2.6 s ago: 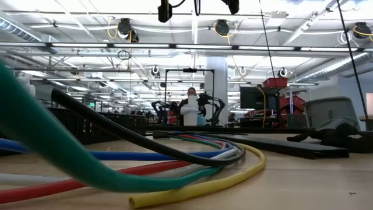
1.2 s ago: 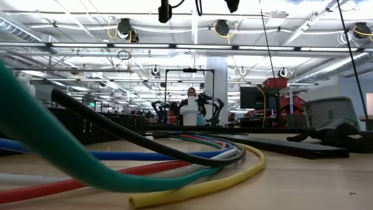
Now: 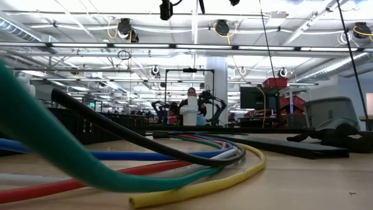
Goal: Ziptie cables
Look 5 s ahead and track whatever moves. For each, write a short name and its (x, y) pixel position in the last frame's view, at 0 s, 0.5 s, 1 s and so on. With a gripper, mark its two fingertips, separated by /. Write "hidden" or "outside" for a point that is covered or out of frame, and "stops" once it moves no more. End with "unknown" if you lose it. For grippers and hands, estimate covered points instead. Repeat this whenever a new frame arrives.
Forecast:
black zip tie: (201, 2) (202, 2) (202, 1) (202, 1) (203, 1) (207, 1) (214, 1) (210, 1) (208, 1) stops

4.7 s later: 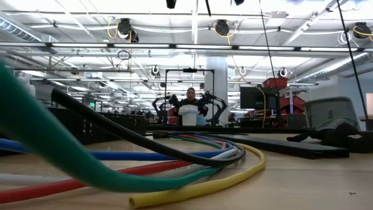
robot's right gripper: outside outside outside outside outside outside (208, 2)/(208, 2) outside outside outside outside

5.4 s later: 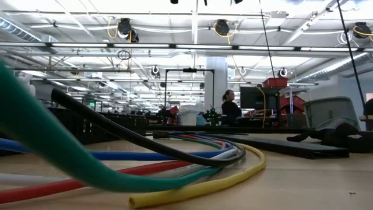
black zip tie: (205, 1) (207, 1) (209, 1) (210, 2) (209, 3) (215, 10) (233, 27) (247, 40) (248, 36) (249, 35) (251, 36)
robot's left gripper: outside outside outside outside outside outside outside outside (158, 64)/(157, 59) (169, 108)/(167, 105) (165, 130)/(163, 129)
robot's right gripper: outside outside outside (207, 0)/(207, 0) (210, 8)/(210, 8) (209, 7)/(209, 7) (211, 12)/(211, 12) (267, 57)/(267, 57) (260, 57)/(260, 57) (263, 45)/(263, 45) (263, 45)/(263, 45)

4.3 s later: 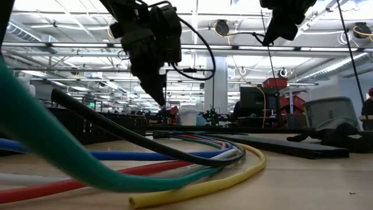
multicolored cable bundle: (157, 156) (161, 156) (165, 155) (169, 154) (196, 83) (187, 62) (173, 84) (160, 112) (153, 130) stops
black zip tie: (248, 34) (250, 35) (252, 36) (255, 37) (272, 83) (238, 104) (216, 118) (199, 132) (189, 141) stops
robot's left gripper: (162, 103)/(160, 98) (168, 116)/(166, 114) (162, 140)/(159, 140) (174, 106)/(174, 106) (163, 14)/(163, 13) outside outside outside outside (87, 40)/(90, 33) (23, 92)/(38, 88)
robot's right gripper: (263, 45)/(263, 45) (263, 45)/(263, 45) (263, 45)/(263, 45) (271, 49)/(271, 49) (289, 79)/(289, 79) (235, 105)/(235, 105) (247, 124)/(247, 124) (225, 112)/(225, 113) (201, 71)/(203, 78) (207, 55)/(209, 61) (205, 56)/(206, 61)

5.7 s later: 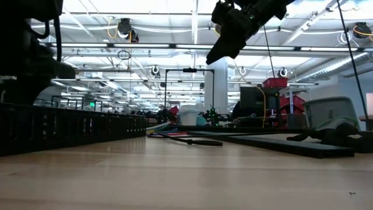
multicolored cable bundle: (153, 130) (152, 130) (150, 129) (170, 105) (210, 73) (270, 73) (307, 81) (291, 102) (288, 111) stops
robot's left gripper: outside/(18, 128) outside/(7, 149) (36, 139)/(39, 139) (116, 51)/(118, 50) (200, 44)/(200, 43) (245, 7)/(246, 5) (254, 67)/(255, 66) (230, 99)/(231, 98) (232, 118)/(233, 117) (227, 120)/(230, 118) (225, 121)/(229, 120)
robot's right gripper: (207, 59)/(207, 63) (209, 61)/(209, 65) (214, 45)/(215, 50) (247, 32)/(248, 39) (278, 45)/(277, 51) (290, 32)/(292, 38) stops

